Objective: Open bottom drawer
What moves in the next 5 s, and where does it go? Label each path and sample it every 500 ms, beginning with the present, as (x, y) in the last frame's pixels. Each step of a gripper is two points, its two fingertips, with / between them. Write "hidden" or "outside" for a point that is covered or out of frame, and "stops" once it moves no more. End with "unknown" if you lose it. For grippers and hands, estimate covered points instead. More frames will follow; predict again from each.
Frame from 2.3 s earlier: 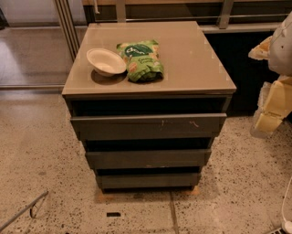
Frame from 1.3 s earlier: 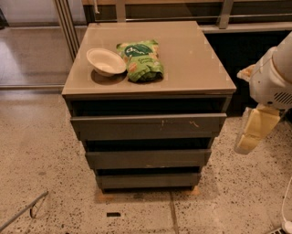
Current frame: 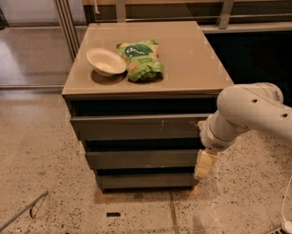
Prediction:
robot gripper with yellow fingers: (198, 123)/(198, 178) (197, 133)/(195, 185) (195, 144)/(193, 191) (190, 155)/(189, 199) (188, 160)/(188, 203) (189, 161)/(189, 205) (188, 166)/(188, 207) (185, 174)/(185, 213) (183, 176)/(182, 215) (183, 176)/(183, 215) (181, 175)/(183, 214)

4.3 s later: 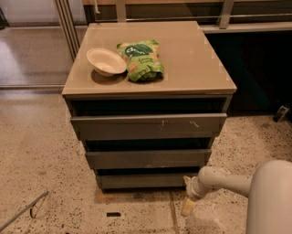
robot gripper with yellow fingers: (184, 176)/(183, 215) (182, 175)/(183, 214) (177, 173)/(182, 212) (174, 171)/(179, 207) (172, 170)/(176, 205) (170, 169)/(175, 203) (170, 170)/(174, 204) (169, 172)/(174, 205) (170, 175)/(176, 209) (171, 179)/(178, 214) (173, 183)/(180, 218)

